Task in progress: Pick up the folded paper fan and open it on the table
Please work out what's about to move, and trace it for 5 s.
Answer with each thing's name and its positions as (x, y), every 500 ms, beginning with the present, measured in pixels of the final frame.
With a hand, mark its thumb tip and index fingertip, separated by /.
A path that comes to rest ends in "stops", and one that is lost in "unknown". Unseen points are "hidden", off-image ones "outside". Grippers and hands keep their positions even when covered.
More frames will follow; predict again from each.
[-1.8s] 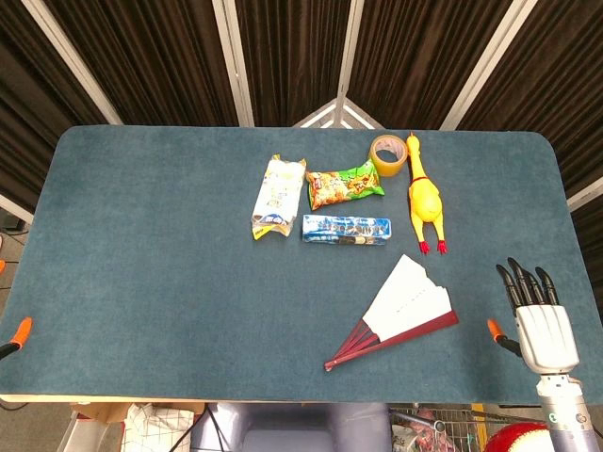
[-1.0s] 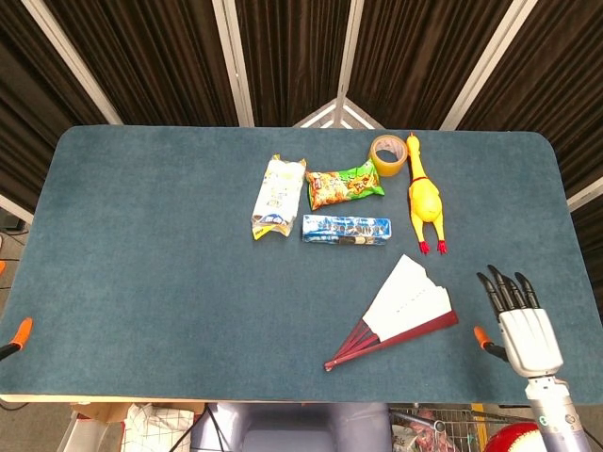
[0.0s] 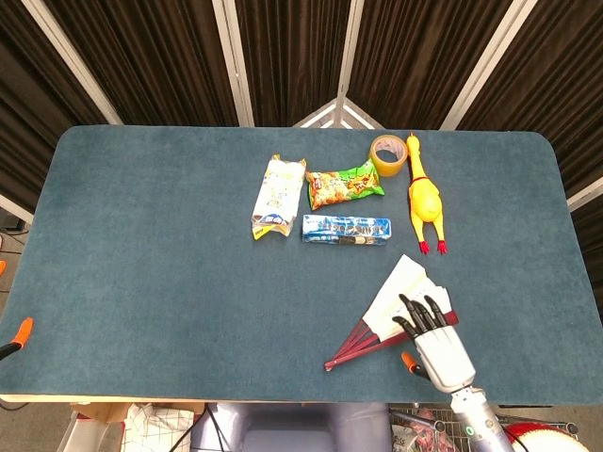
white paper folding fan with red ribs: (398, 312) (398, 312) (398, 312) (398, 312) (398, 312) (396, 310) (398, 309) (402, 306) (401, 301) (382, 284) (342, 265)
left robot hand: (29, 319)/(4, 262) (31, 319)/(6, 262) (34, 319)/(9, 262) (36, 319)/(12, 262) (38, 318)/(15, 262) (39, 318)/(15, 262) (40, 318)/(16, 262) (41, 318)/(17, 261) (47, 317)/(27, 260) (72, 312)/(56, 255) (108, 303)/(96, 246)
right robot hand: (403, 353)/(393, 318) (399, 356)/(389, 326) (401, 354)/(393, 327) (405, 350)/(399, 327) (403, 346)/(399, 328) (396, 339)/(395, 325) (398, 337)/(398, 324) (399, 333)/(400, 321) (398, 318)/(401, 308) (381, 293)/(384, 284) (343, 271)/(346, 261)

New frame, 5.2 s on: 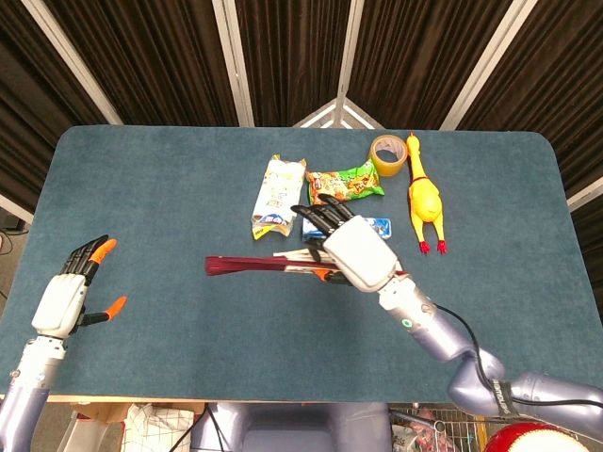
white paper folding fan with red ribs: (309, 265) (256, 284) (228, 292) (217, 299) (219, 300) (220, 300) (225, 300) (229, 296) (250, 254) (271, 235) (278, 217)
left robot hand: (125, 298)/(116, 241) (154, 302)/(152, 239) (181, 313)/(178, 249) (199, 307)/(197, 243) (222, 318)/(229, 261) (239, 324)/(249, 273) (237, 308)/(242, 282) (218, 307)/(235, 280) (202, 263)/(196, 243) (158, 236)/(157, 225) (150, 238)/(153, 225)
right robot hand: (314, 270)/(318, 261) (265, 288)/(269, 280) (238, 297)/(243, 287) (229, 301)/(234, 292) (231, 303)/(236, 294) (233, 304)/(237, 295) (236, 303)/(242, 294) (243, 298)/(251, 288) (277, 257)/(287, 251) (318, 237)/(329, 232) (351, 241)/(356, 229)

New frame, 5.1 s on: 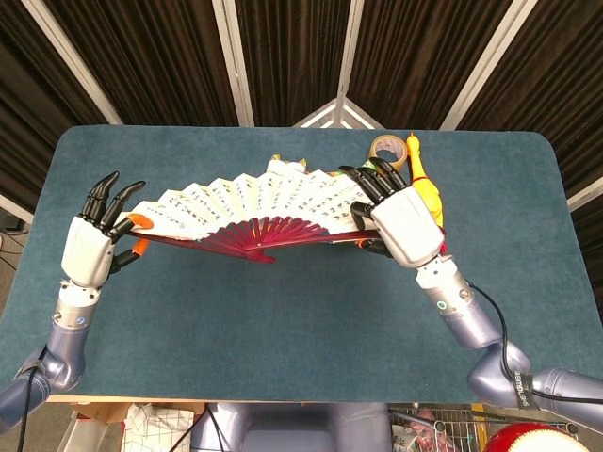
white paper folding fan with red ribs: (280, 213) (286, 212) (304, 222) (334, 230) (348, 242) (343, 248) (341, 250) (364, 255) (350, 270) (339, 264) (333, 258)
left robot hand: (148, 238)/(153, 225) (158, 241)/(164, 225) (171, 240)/(179, 219) (169, 249)/(172, 210) (138, 273)/(129, 229) (116, 282)/(103, 236) (111, 282)/(98, 236) (115, 283)/(103, 237) (119, 284)/(108, 238) stops
right robot hand: (358, 242)/(362, 229) (372, 245)/(375, 233) (385, 250)/(386, 239) (399, 263)/(396, 249) (414, 271)/(413, 254) (409, 277)/(407, 260) (406, 280)/(409, 261) (430, 282)/(428, 263) (417, 294)/(416, 267) (413, 264)/(394, 207) (417, 233)/(389, 160)

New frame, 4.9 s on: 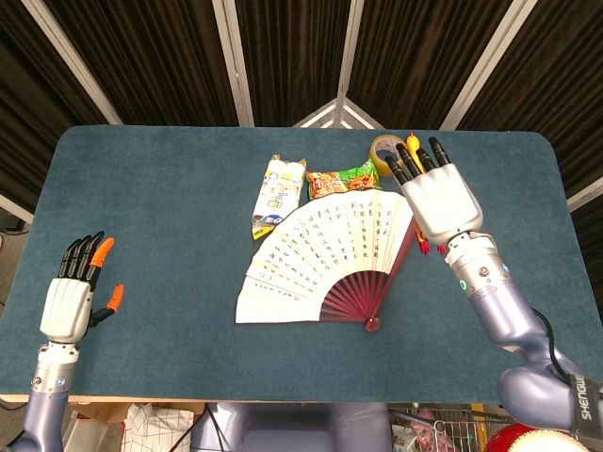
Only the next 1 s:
left robot hand: (122, 285)/(113, 239) (101, 285)/(88, 237) (71, 302)/(53, 251)
right robot hand: (417, 231)/(387, 158) (415, 243)/(397, 169) (461, 306)/(464, 239)

